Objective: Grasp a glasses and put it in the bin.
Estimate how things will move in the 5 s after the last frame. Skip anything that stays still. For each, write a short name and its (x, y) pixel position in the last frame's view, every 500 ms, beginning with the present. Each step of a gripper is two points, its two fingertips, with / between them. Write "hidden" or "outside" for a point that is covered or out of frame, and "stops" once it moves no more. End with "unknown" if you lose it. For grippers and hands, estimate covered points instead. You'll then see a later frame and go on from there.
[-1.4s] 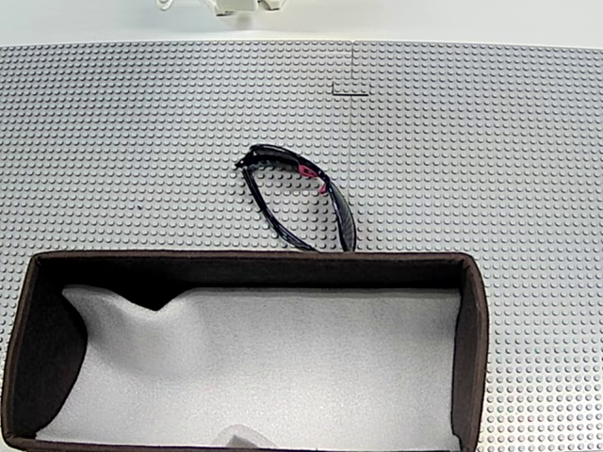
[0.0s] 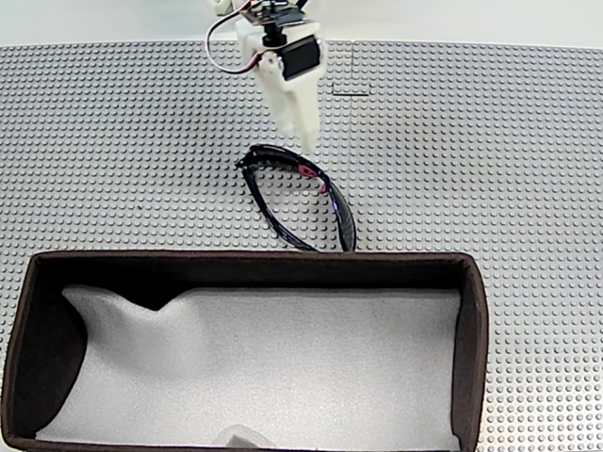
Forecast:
black and pink sunglasses: (303, 201) (303, 201) (305, 197) (309, 189) (297, 207) (275, 244) (252, 281) (245, 319) (247, 357) (250, 395) (250, 395)
white robot gripper: (309, 152)/(286, 135) (276, 162)/(266, 139) (277, 162)/(272, 139) (282, 146)/(280, 139) (268, 159)/(268, 161) (250, 196)/(250, 196) (232, 233)/(232, 231) (215, 205)/(217, 207) (200, 135)/(203, 145) (186, 65)/(188, 83) (213, 53)/(213, 64)

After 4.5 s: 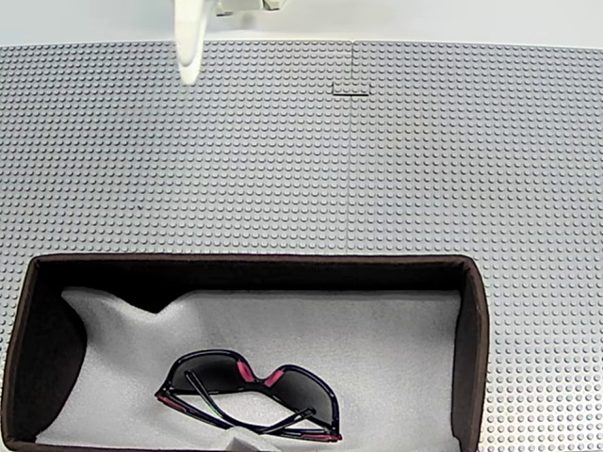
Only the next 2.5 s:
white robot gripper: (186, 65)/(188, 83) (213, 53)/(213, 64) (215, 55)/(216, 65) (217, 58)/(220, 66) outside (236, 33)/(236, 40)

